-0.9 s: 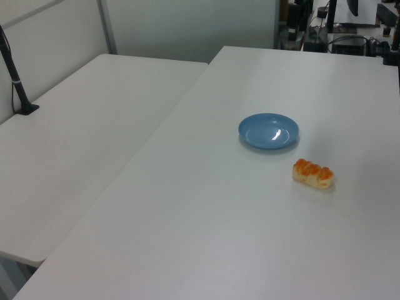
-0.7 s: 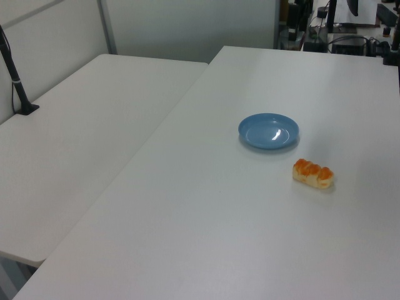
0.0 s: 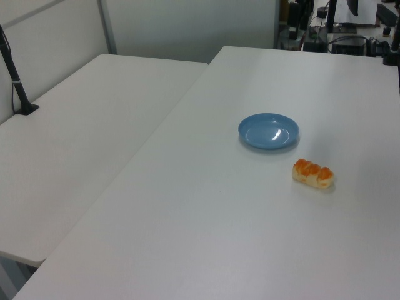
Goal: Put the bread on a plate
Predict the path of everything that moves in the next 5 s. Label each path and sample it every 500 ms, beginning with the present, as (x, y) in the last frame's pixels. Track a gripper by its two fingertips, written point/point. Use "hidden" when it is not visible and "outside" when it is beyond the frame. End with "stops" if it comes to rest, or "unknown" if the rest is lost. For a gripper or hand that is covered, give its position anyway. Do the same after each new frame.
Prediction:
gripper: (303, 30)/(293, 40) (307, 30)/(297, 39) (306, 30)/(296, 40) (301, 53)/(295, 64) (307, 79)/(304, 93) (310, 100)/(306, 115) (320, 130)/(316, 147) (324, 145)/(322, 164) (317, 163)/(313, 181) (316, 169)/(312, 184) (312, 172)/(310, 182)

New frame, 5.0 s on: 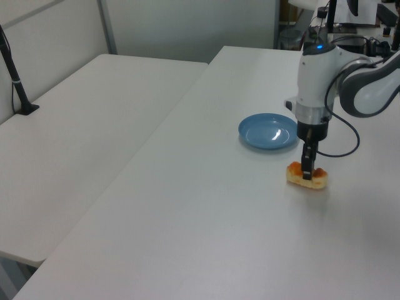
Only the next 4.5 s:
bread with orange top: (307, 176) (295, 146) (280, 126) (271, 123) (265, 123) (267, 131) stops
gripper: (310, 170)/(308, 180) (295, 127)/(291, 135) (282, 118)/(277, 126) (274, 113)/(269, 120) (268, 112)/(261, 120) (267, 106)/(256, 119) (266, 85)/(254, 98) (298, 45)/(289, 58) (305, 44)/(297, 57) (306, 43)/(299, 55)

